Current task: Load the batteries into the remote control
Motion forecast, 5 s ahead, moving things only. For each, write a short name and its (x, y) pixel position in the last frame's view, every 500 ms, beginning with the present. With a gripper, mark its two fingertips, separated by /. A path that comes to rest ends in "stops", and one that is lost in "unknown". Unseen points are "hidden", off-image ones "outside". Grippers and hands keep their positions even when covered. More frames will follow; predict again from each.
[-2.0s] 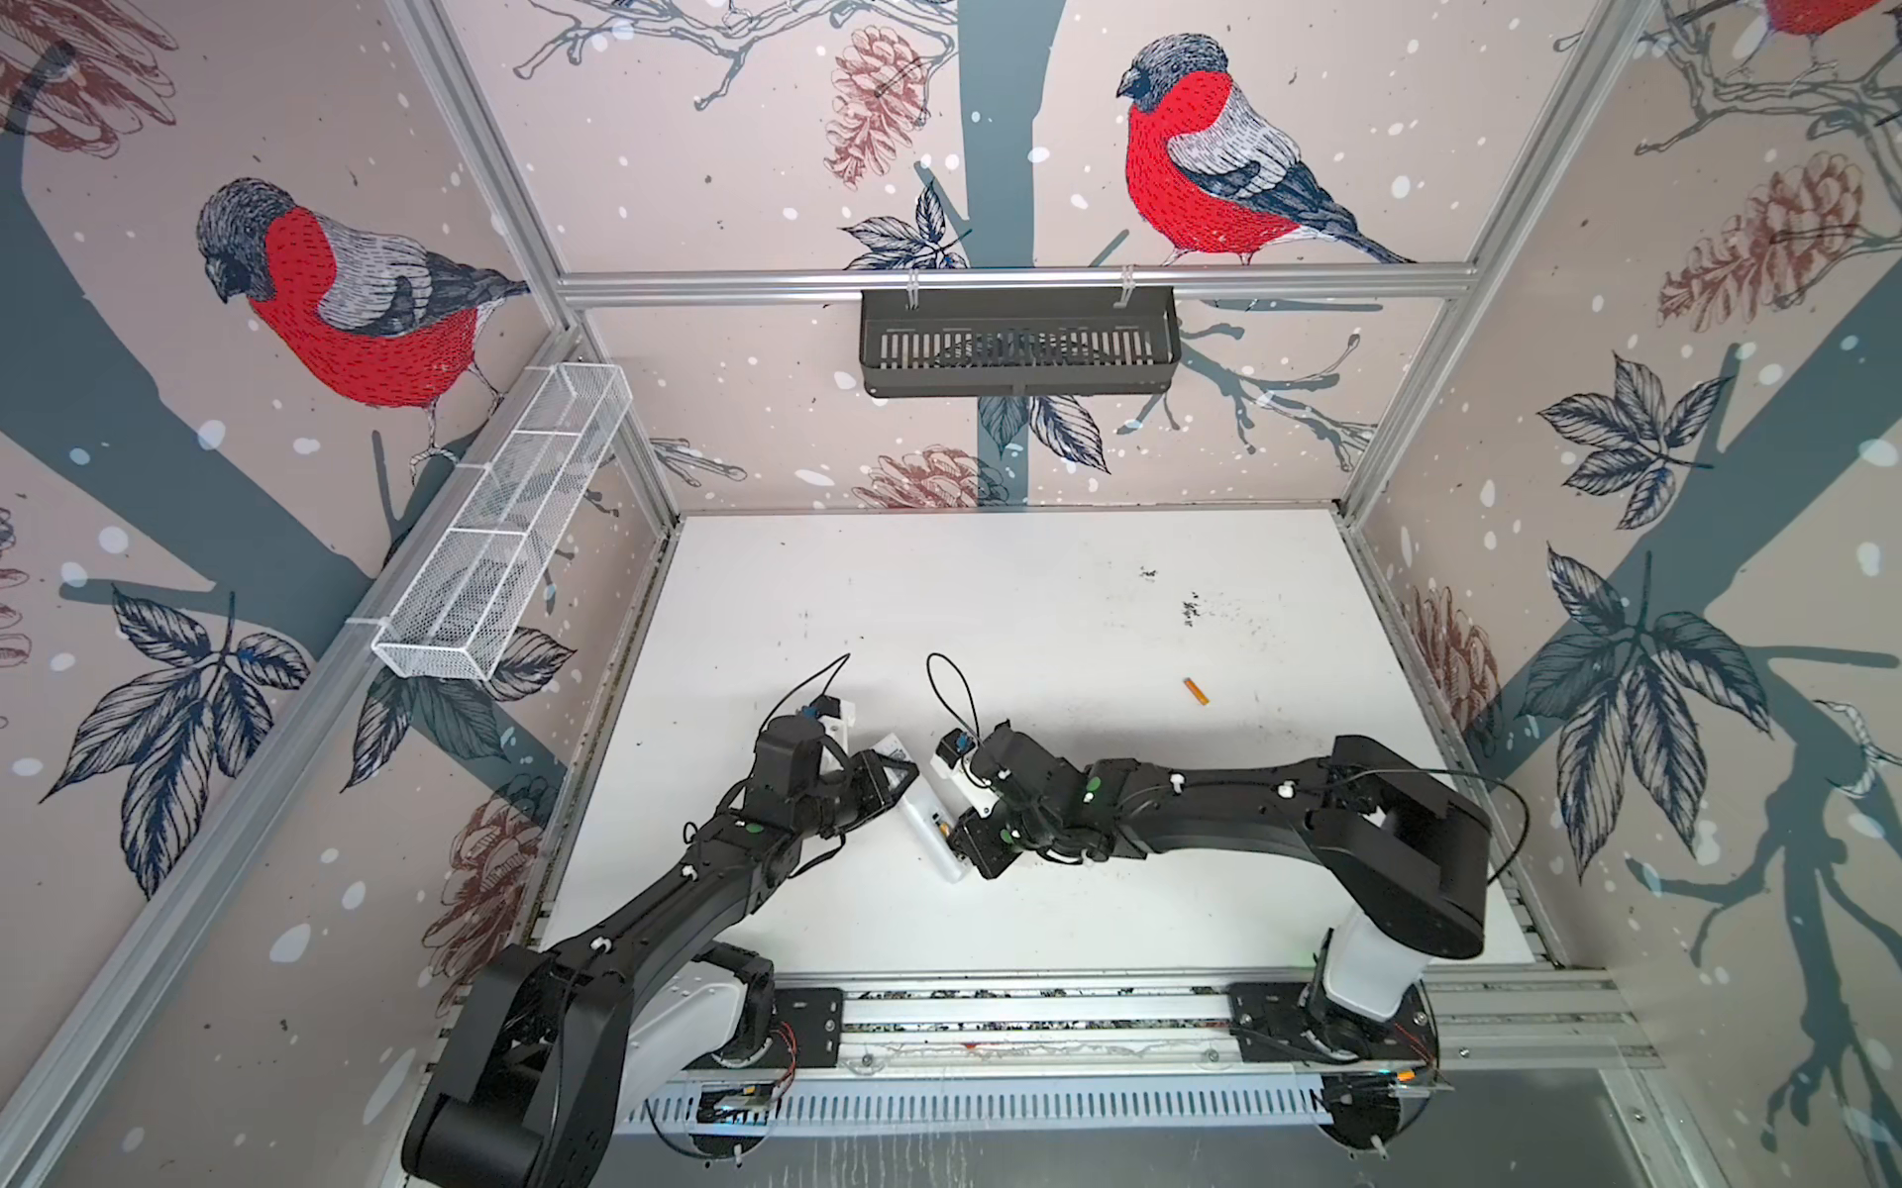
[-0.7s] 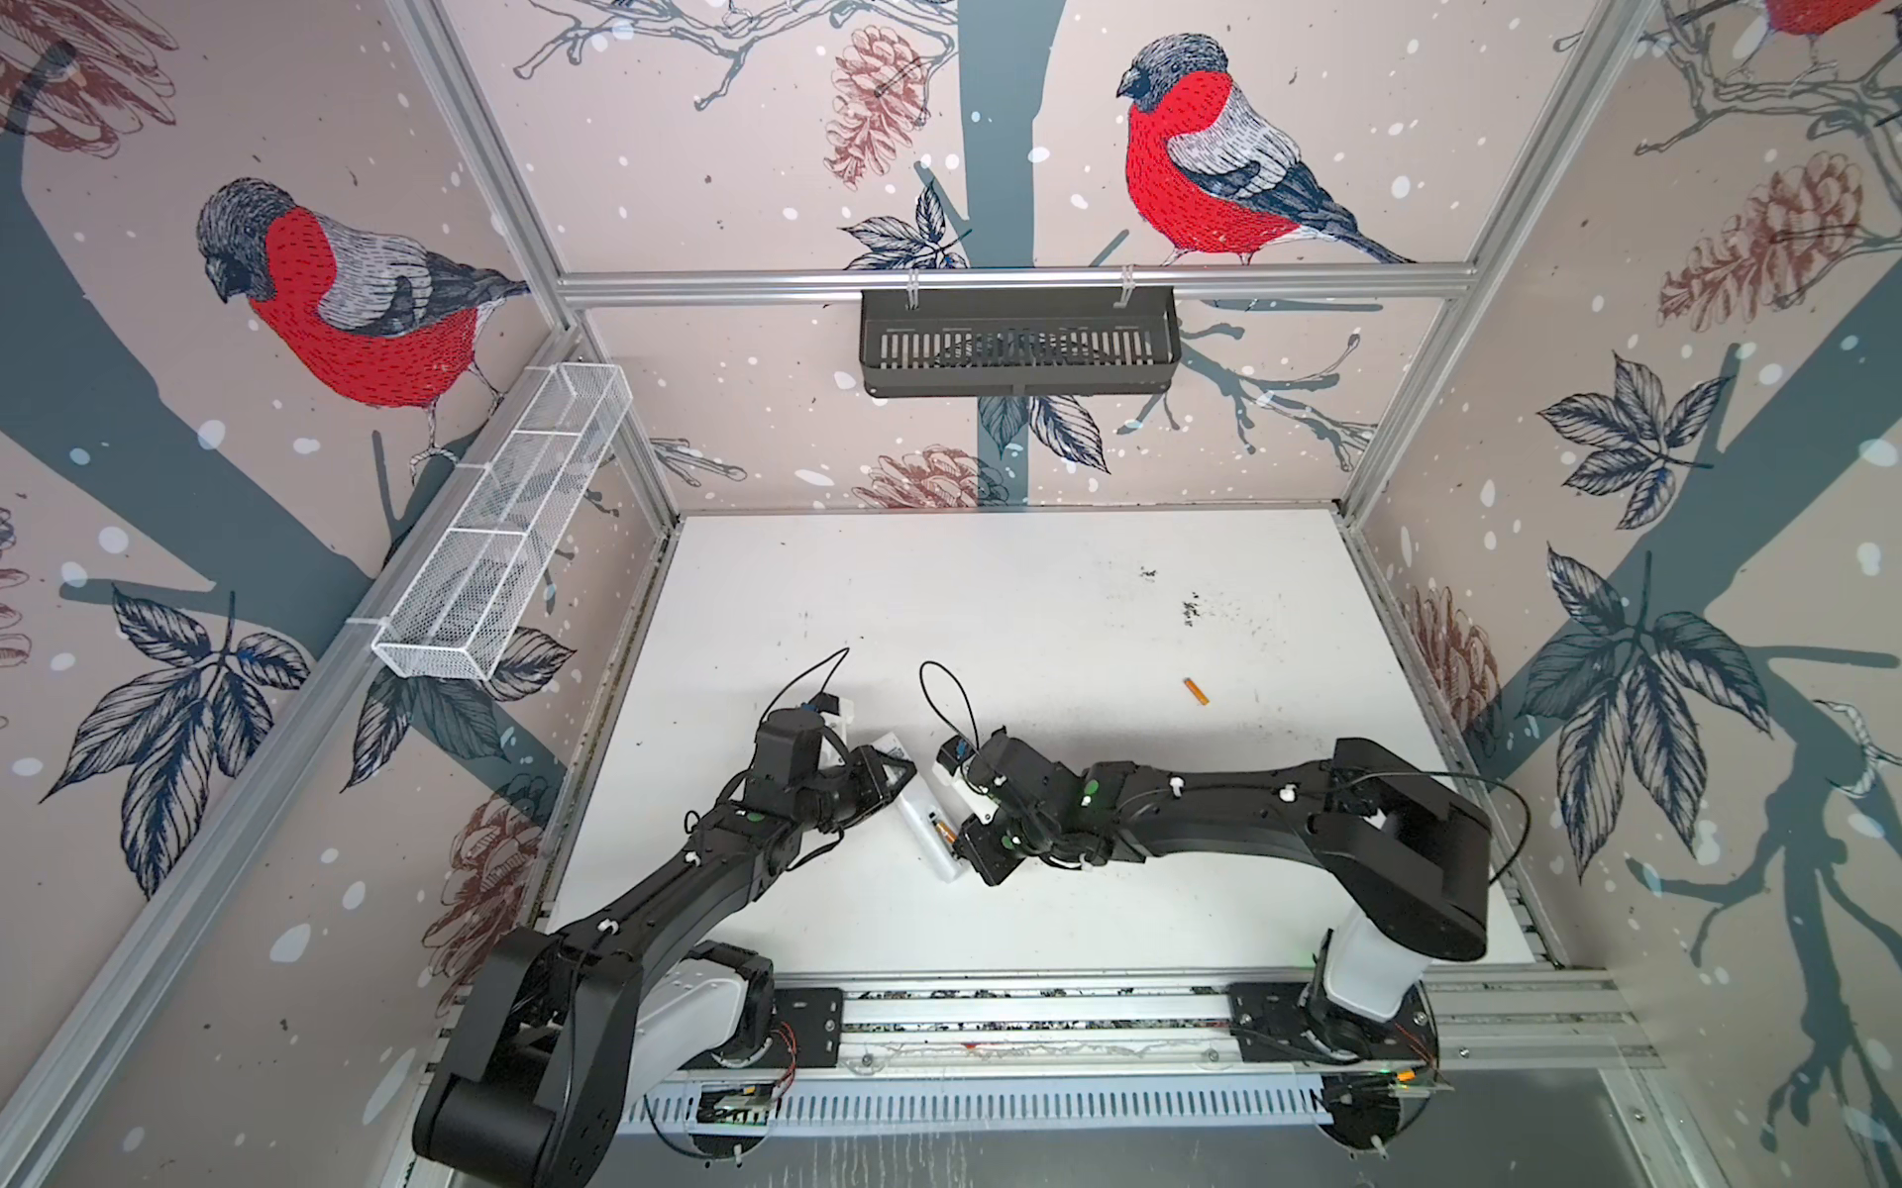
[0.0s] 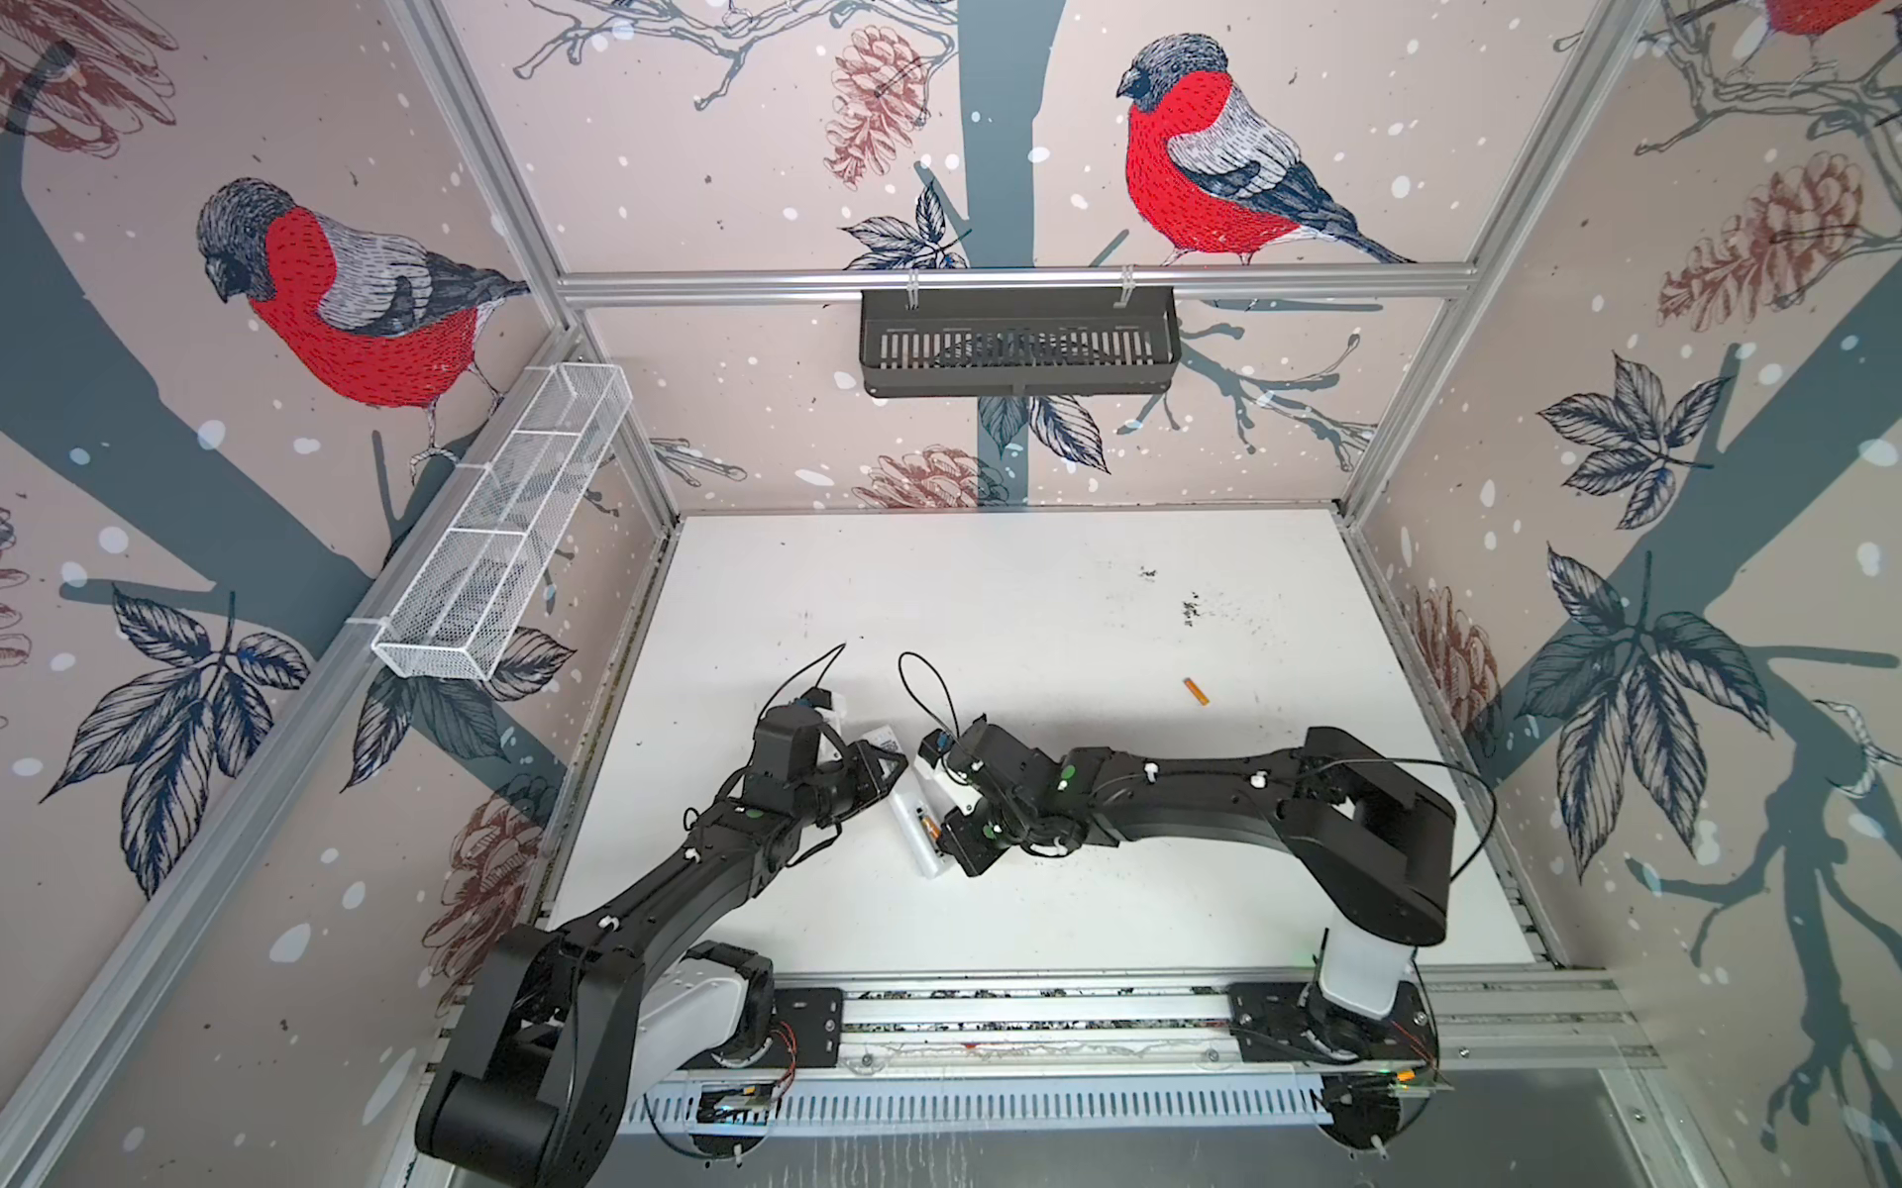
right gripper: (936, 832)/(942, 846) (927, 832)/(933, 846) (921, 838)/(927, 849) (913, 833)/(922, 851) (922, 823)/(930, 845) (942, 827)/(948, 841) (942, 838)/(948, 849) (945, 832)/(951, 843) (1098, 732)/(1104, 754) (1168, 687)/(1174, 715) (1183, 679)/(1189, 708)

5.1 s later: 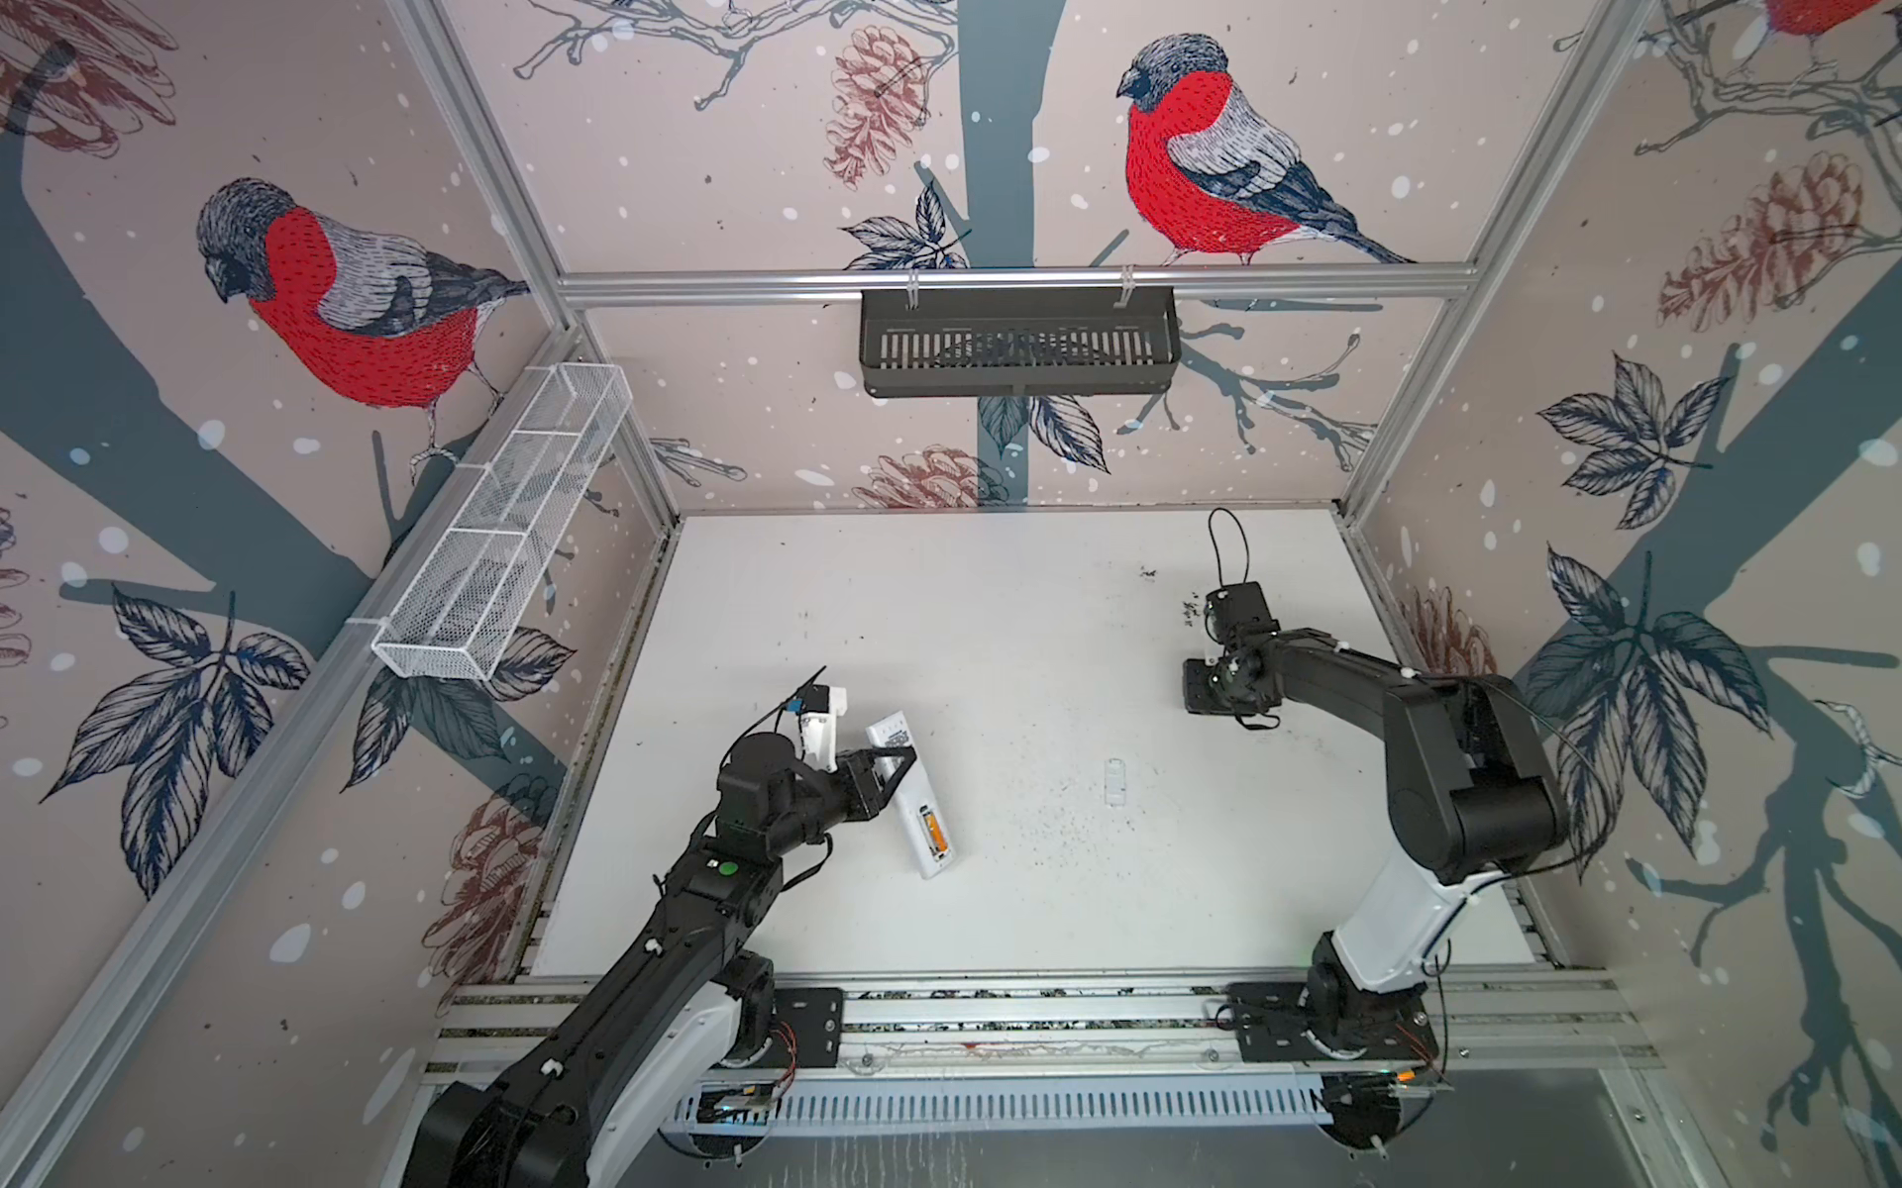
orange battery: hidden hidden hidden hidden (1059, 842) (1155, 950) (1198, 962) hidden hidden hidden hidden
right gripper: (1186, 677)/(1192, 707) (1179, 684)/(1185, 703) (1157, 686)/(1163, 701) (1084, 722)/(1088, 735) (1010, 793)/(1014, 805) (1031, 847)/(1044, 870) (1106, 904)/(1120, 939) (1137, 931)/(1143, 952) (1126, 923)/(1133, 938) (1097, 897)/(1106, 912) (1038, 865)/(1047, 879)

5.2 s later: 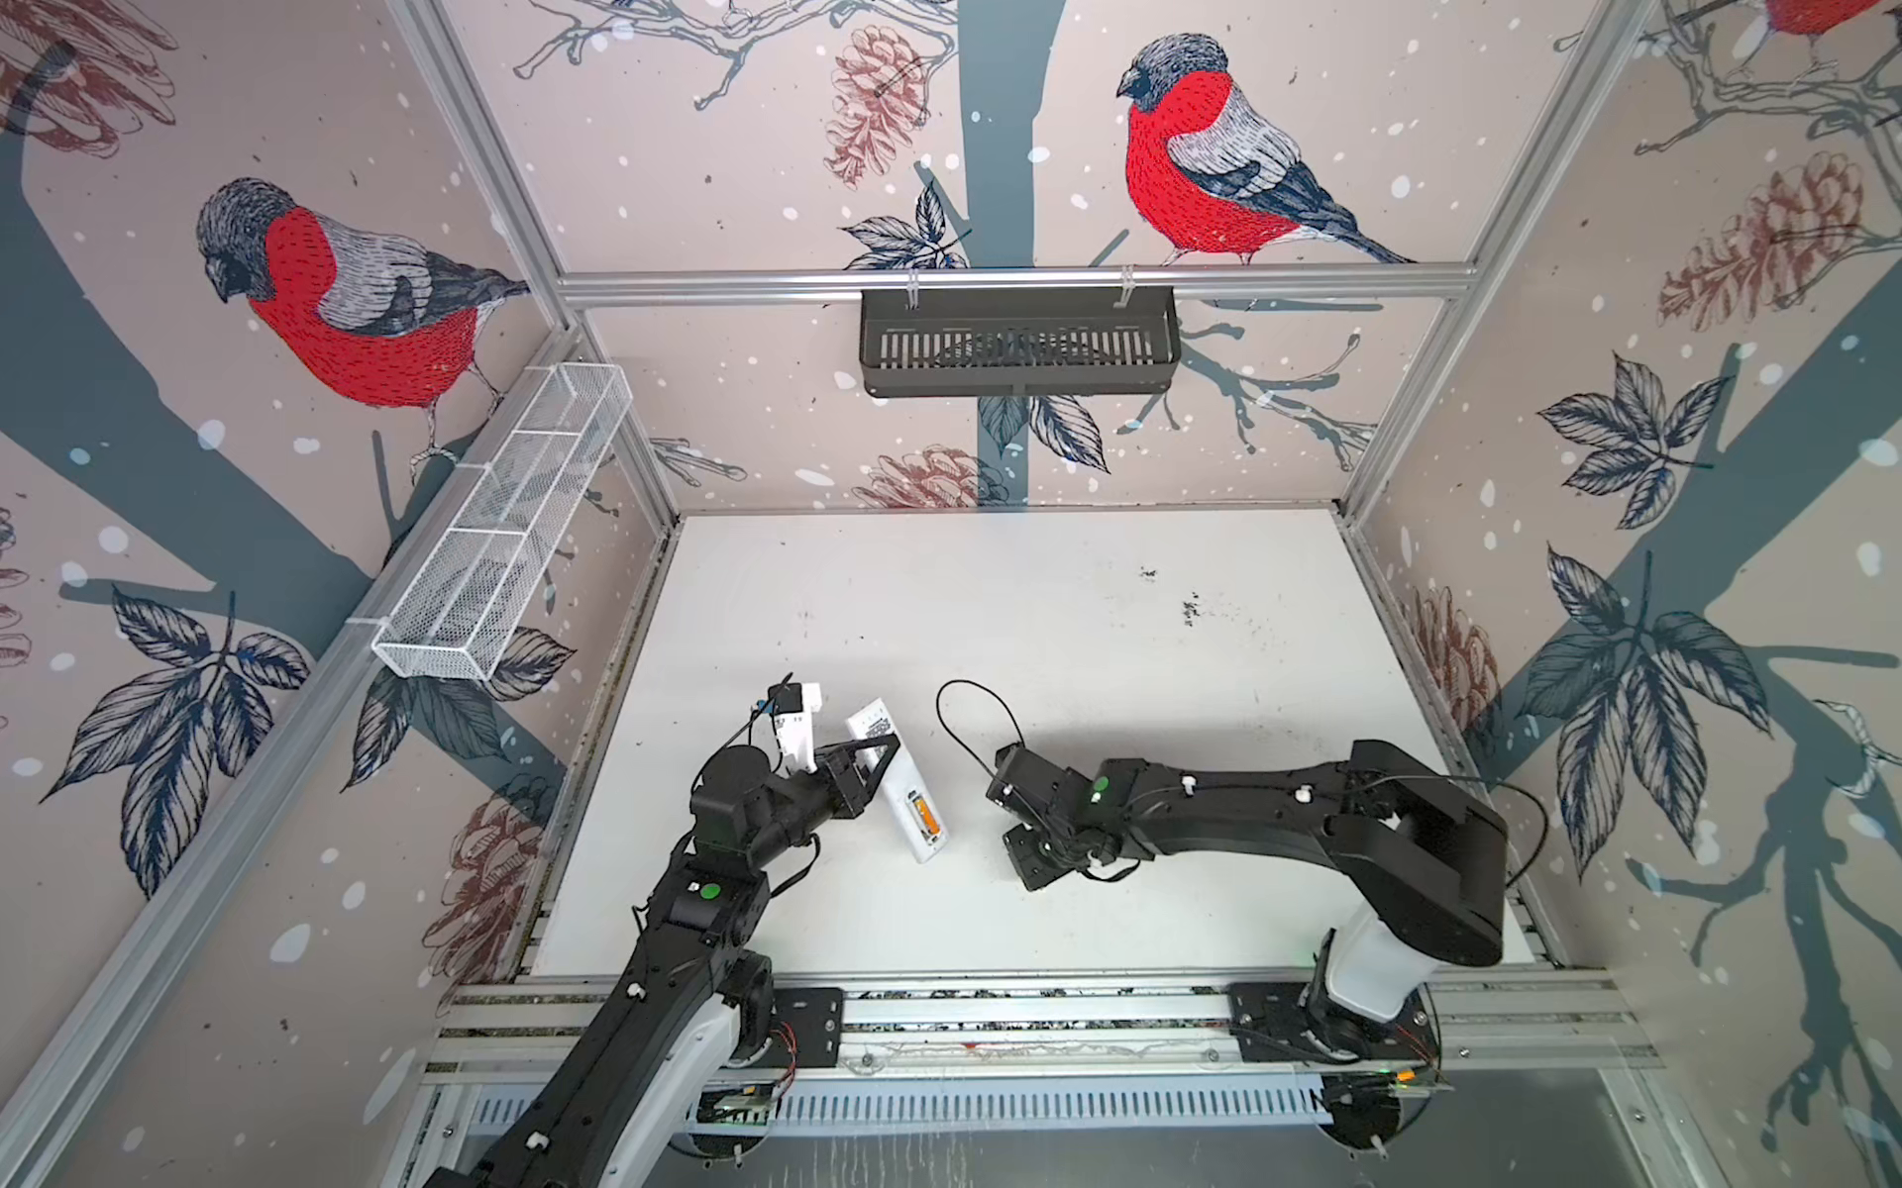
right gripper: (1010, 849)/(1019, 864) (1007, 843)/(1016, 858) (996, 829)/(1004, 841) (965, 816)/(972, 828) (934, 804)/(940, 815) (928, 807)/(931, 819) (927, 808)/(930, 820) (938, 795)/(930, 817) (933, 795)/(931, 815) stops

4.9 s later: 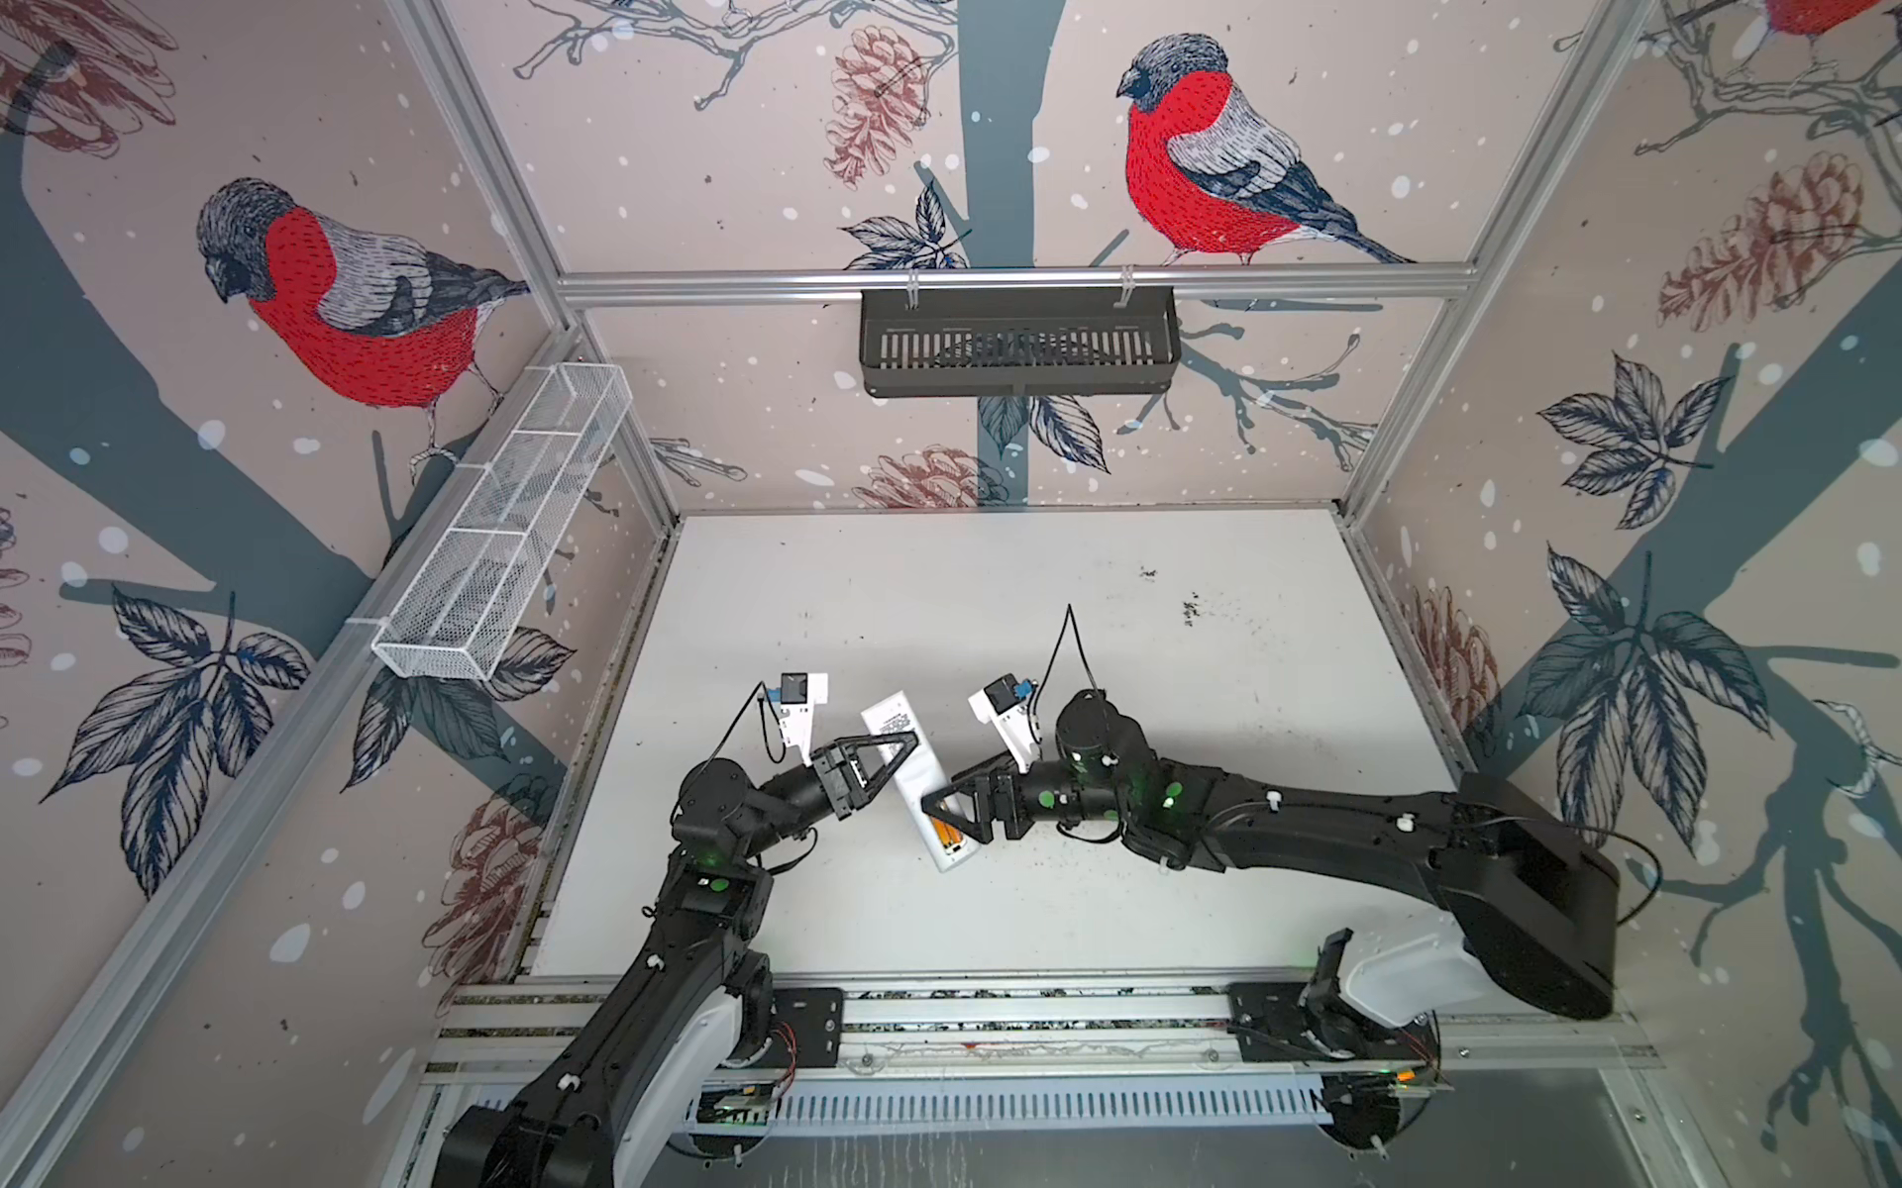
right gripper: (921, 799)/(933, 811) (929, 806)/(937, 818) (939, 823)/(945, 833) (950, 839)/(956, 848) (952, 838)/(958, 846) (949, 833)/(952, 842) (985, 798)/(990, 807) (1067, 763)/(1076, 783) (1116, 757)/(1125, 789) (1094, 763)/(1100, 795) (1089, 755)/(1095, 788)

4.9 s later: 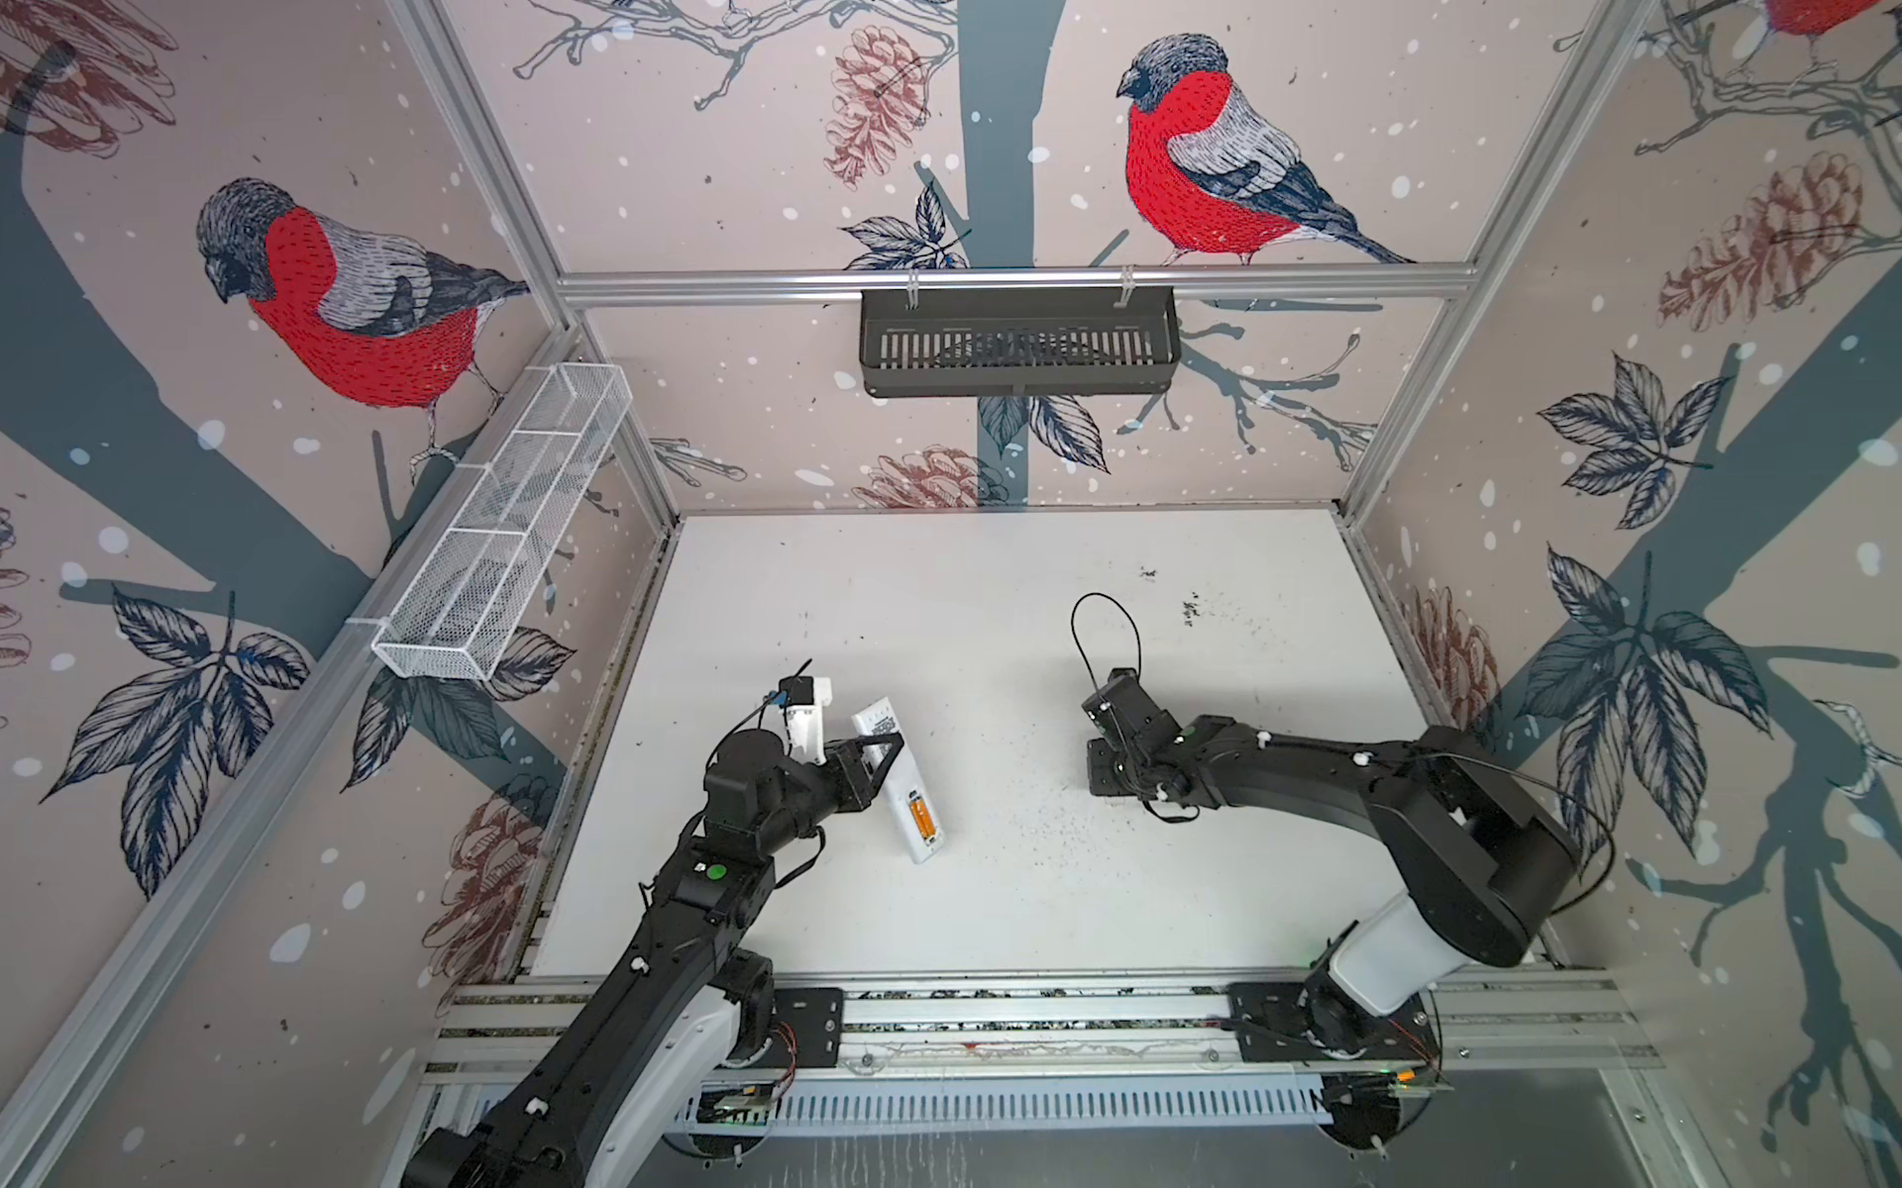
white remote control: (900, 781) (905, 793) (913, 811) stops
left gripper: (903, 737)/(892, 757) (907, 749)/(895, 769) (914, 766)/(900, 787) (921, 763)/(900, 790) (920, 756)/(899, 792) (951, 756)/(941, 789) (1013, 771)/(1030, 804) (1047, 774)/(1060, 810) (1058, 787)/(1063, 801) (1054, 786)/(1057, 795) (1040, 766)/(1043, 775)
right gripper: (1091, 757)/(1097, 790) (1085, 756)/(1091, 782) (1080, 757)/(1086, 774) (1065, 751)/(1071, 768) (1050, 748)/(1056, 762) (1034, 745)/(1038, 757) (1031, 755)/(1031, 767) (1040, 774)/(1040, 786) (1048, 767)/(1048, 783) (1059, 754)/(1059, 778) (1078, 747)/(1072, 776)

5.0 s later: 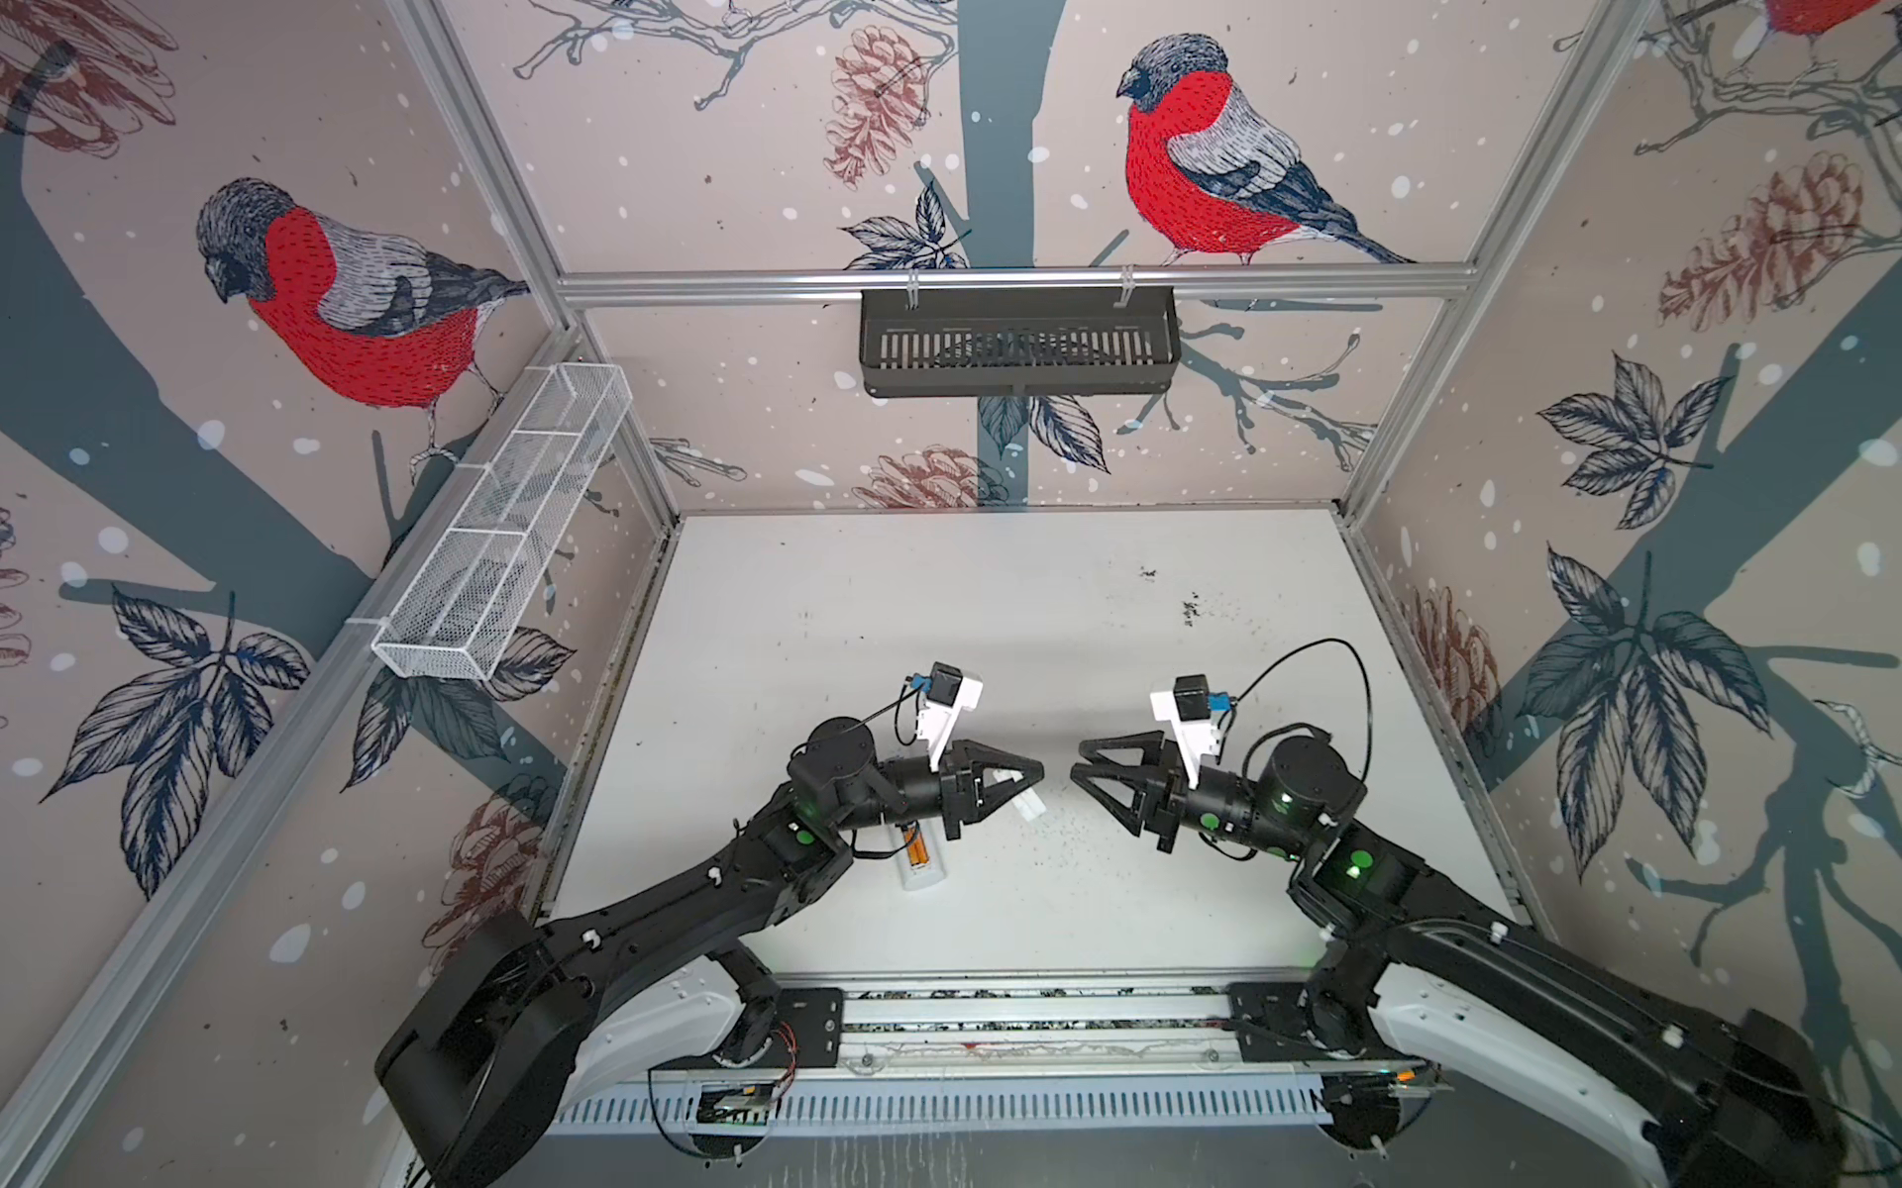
white battery cover: (1025, 796) (1022, 796) (1018, 796) (1013, 792) (1004, 781) (1004, 790) (1002, 790) (1010, 795) (1024, 806) (1034, 824) (1040, 832)
left gripper: (1040, 766)/(1043, 775) (1037, 762)/(1042, 779) (1033, 757)/(1041, 782) (1020, 748)/(1035, 778) (993, 731)/(1022, 763) (999, 737)/(1022, 772) (994, 734)/(1018, 770) (977, 725)/(1009, 758) (953, 716)/(992, 741) (934, 730)/(959, 734) (903, 710)/(927, 713)
right gripper: (1079, 745)/(1073, 775) (1059, 766)/(1055, 789) (1040, 787)/(1036, 803) (1032, 792)/(1027, 809) (1040, 775)/(1031, 805) (1002, 757)/(1004, 787) (995, 772)/(998, 789) (1008, 795)/(1011, 805) (1030, 820)/(1033, 829) stops

